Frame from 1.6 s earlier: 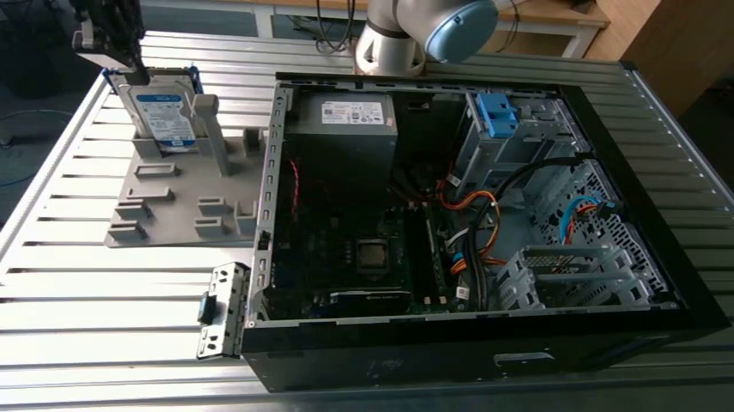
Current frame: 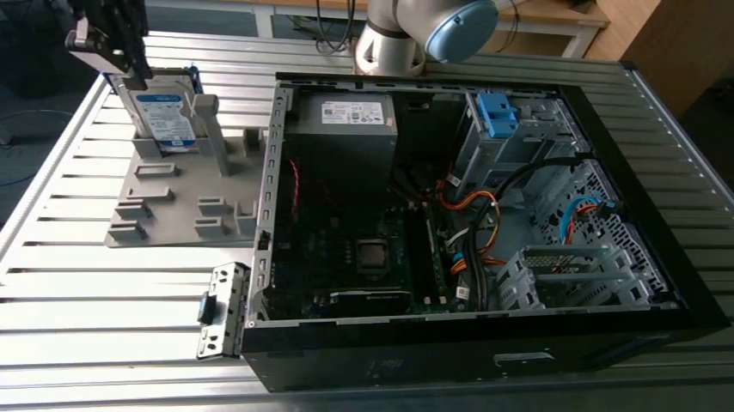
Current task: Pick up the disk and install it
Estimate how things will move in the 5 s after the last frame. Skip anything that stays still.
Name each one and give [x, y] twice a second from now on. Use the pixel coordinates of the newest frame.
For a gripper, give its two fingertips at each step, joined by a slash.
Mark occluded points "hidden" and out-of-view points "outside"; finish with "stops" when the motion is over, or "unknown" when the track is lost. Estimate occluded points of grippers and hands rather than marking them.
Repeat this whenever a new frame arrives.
gripper: [147, 82]/[143, 89] [149, 77]/[141, 94] [150, 73]/[139, 96] [152, 67]/[141, 89] [151, 65]/[140, 86] [148, 66]/[138, 88] [147, 64]/[137, 85] [146, 63]/[136, 84] [146, 68]/[138, 89] [149, 73]/[142, 93] [152, 77]/[145, 98]

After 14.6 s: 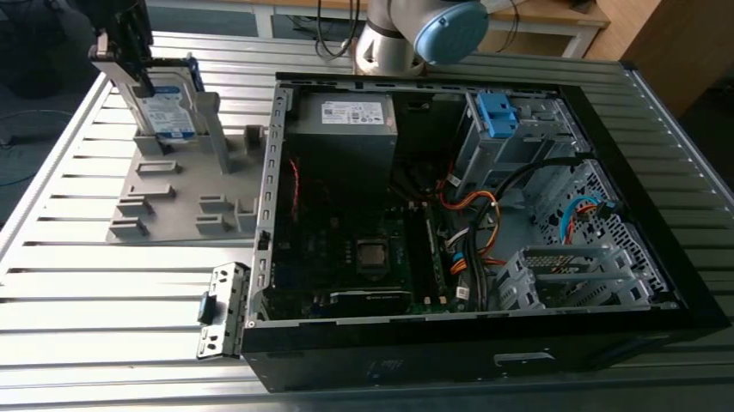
hard disk drive: [161, 101] [160, 100] [160, 99] [160, 98] [159, 97] [159, 95] [159, 94] [158, 92] [157, 90] stops
gripper: [153, 84]/[148, 97] [152, 83]/[148, 96] [152, 82]/[147, 95] [152, 82]/[147, 94] [151, 81]/[146, 93] [150, 79]/[146, 92] [150, 77]/[145, 90] [149, 75]/[144, 88] [148, 73]/[143, 86] stops

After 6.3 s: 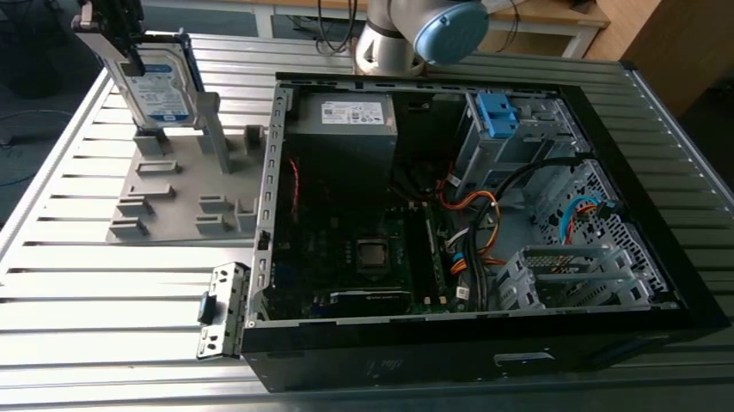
hard disk drive: [155, 81] [154, 79] [153, 77] [153, 74] [151, 72] [150, 69] [149, 66] [148, 64] [147, 62] stops
gripper: [144, 63]/[139, 76] [143, 61]/[138, 74] [141, 58]/[136, 71] [140, 55]/[135, 68] [139, 52]/[133, 65] [138, 49]/[132, 62] [136, 46]/[131, 59] [135, 44]/[130, 56] [134, 41]/[128, 54] [133, 38]/[127, 51] [132, 35]/[126, 48]

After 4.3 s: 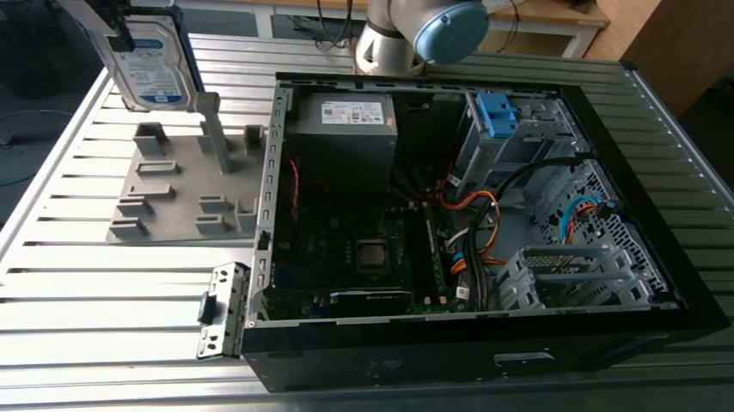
hard disk drive: [147, 61] [146, 58] [145, 55] [144, 53] [144, 50] [142, 47] [141, 44] [140, 41] [140, 38] [138, 35] [137, 33]
gripper: [133, 39]/[128, 52] [132, 36]/[126, 49] [131, 34]/[125, 46] [130, 31]/[124, 43] [128, 27]/[122, 40] [127, 24]/[121, 37] [125, 20]/[119, 33] [124, 17]/[117, 29] [122, 13]/[116, 26] [121, 10]/[114, 22] [119, 7]/[113, 19]

